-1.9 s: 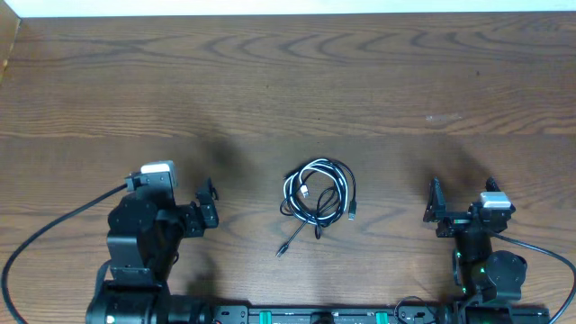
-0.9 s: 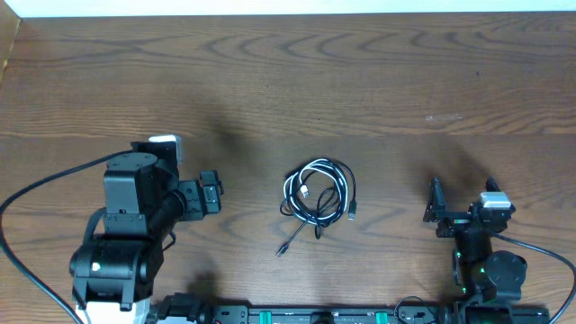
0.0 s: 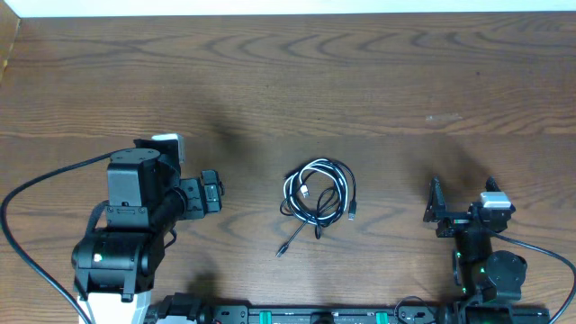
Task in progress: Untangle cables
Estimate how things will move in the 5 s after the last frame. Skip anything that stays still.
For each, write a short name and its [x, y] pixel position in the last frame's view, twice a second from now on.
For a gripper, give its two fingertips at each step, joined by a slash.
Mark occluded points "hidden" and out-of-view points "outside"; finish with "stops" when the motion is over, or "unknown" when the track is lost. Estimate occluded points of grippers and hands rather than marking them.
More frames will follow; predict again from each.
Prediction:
robot's left gripper: [167, 178]/[216, 176] [167, 178]/[216, 176] [167, 178]/[216, 176] [170, 177]/[219, 175] [170, 177]/[219, 174] [170, 173]/[219, 170] [170, 165]/[219, 162] [170, 151]/[219, 148] [173, 142]/[221, 140] [175, 140]/[223, 138] [188, 139]/[234, 141]

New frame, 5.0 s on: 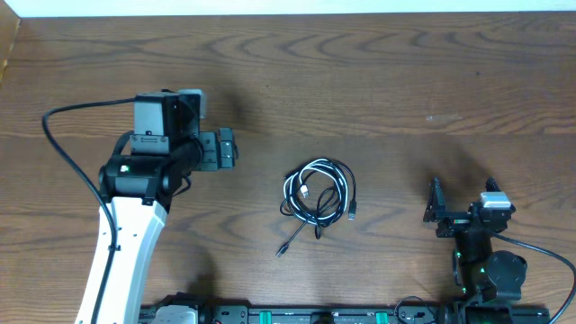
robot's left gripper: [188, 139]/[234, 141] [205, 141]/[249, 146] [213, 142]/[256, 149] [241, 147]/[280, 163] [256, 147]/[292, 169] [274, 151]/[307, 175] [281, 153]/[313, 179] [283, 153]/[314, 179] [283, 161]/[313, 185] [286, 166]/[309, 184] [289, 168]/[305, 181]

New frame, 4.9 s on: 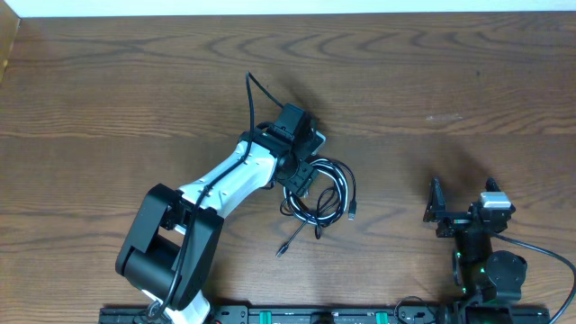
black cable: [319, 198] [319, 198] [319, 198] [319, 198] [319, 198] [318, 201] [318, 184] [323, 176] [330, 170] [343, 168] [352, 169]
white cable: [315, 191] [315, 191] [315, 191] [315, 191] [315, 191] [316, 193] [317, 176] [322, 168] [330, 163] [342, 160] [348, 160]
robot's left gripper: [288, 167]/[307, 182] [291, 170]/[303, 179] [290, 168]/[305, 181] [290, 168]/[305, 181] [290, 169]/[305, 181] [296, 177]/[298, 178] [299, 164]/[300, 164] [293, 138]/[295, 139] [308, 151]/[309, 152] [320, 147]/[322, 148] [330, 147]/[331, 148]
robot's right gripper: [434, 179]/[485, 179] [434, 179]/[485, 179] [434, 179]/[485, 179] [434, 179]/[485, 179] [434, 179]/[485, 179] [434, 179]/[485, 179] [434, 179]/[485, 179] [434, 179]/[485, 179] [436, 179]/[487, 179] [431, 176]/[468, 168] [410, 152]/[438, 132]

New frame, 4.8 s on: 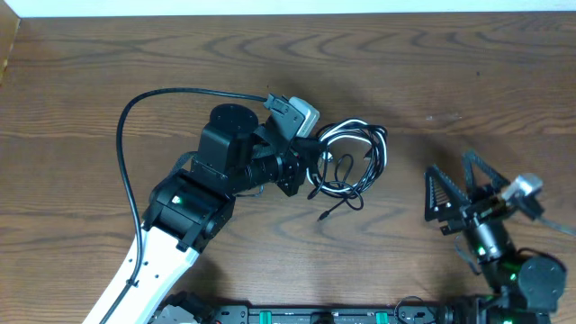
black cable: [348, 165] [356, 176] [350, 173] [344, 171] [344, 173] [343, 176] [343, 176] hidden hidden hidden [196, 131]
white cable: [346, 157] [352, 166] [348, 164] [344, 163] [344, 163] [345, 165] [343, 166] hidden hidden hidden [201, 128]
robot's left gripper: [324, 143]/[325, 145] [333, 152]/[334, 153] [337, 157]/[338, 158] [322, 147]/[323, 148] [323, 149]/[325, 150] [322, 150]/[323, 151] [294, 142]/[296, 143] [254, 122]/[256, 122] [277, 118]/[278, 118] [226, 123]/[258, 126] [171, 132]/[204, 124]
robot's right gripper: [428, 166]/[460, 152] [382, 163]/[399, 132] [364, 184]/[371, 143] [363, 176]/[374, 137] [367, 161]/[371, 148] [370, 151]/[370, 151] [370, 149]/[370, 149] [390, 152]/[390, 152] [401, 148]/[401, 148] [387, 153]/[414, 144] [382, 152]/[413, 144]

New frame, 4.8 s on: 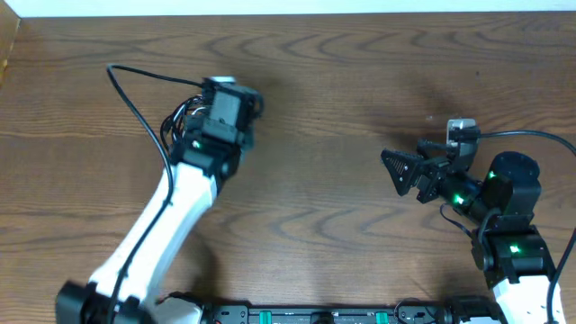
black cable: [194, 130] [199, 133] [203, 136] [209, 131] [216, 122] [202, 156] [198, 165] stops
white cable: [200, 128] [204, 129] [208, 129] [212, 127] [216, 123] [199, 154] [195, 157] stops
robot's left gripper: [195, 124]/[230, 121] [160, 141]/[192, 128] [173, 149]/[204, 137] [191, 142]/[193, 142] [200, 113]/[202, 112] [210, 100]/[211, 100] [172, 145]/[194, 136] [175, 167]/[197, 158] [173, 177]/[195, 167] [167, 184]/[188, 174] [170, 185]/[189, 175]
robot's right gripper: [383, 152]/[414, 144] [382, 150]/[413, 144] [381, 149]/[413, 144] [382, 148]/[415, 144] [383, 147]/[415, 142] [376, 147]/[404, 136] [375, 149]/[403, 138] stops

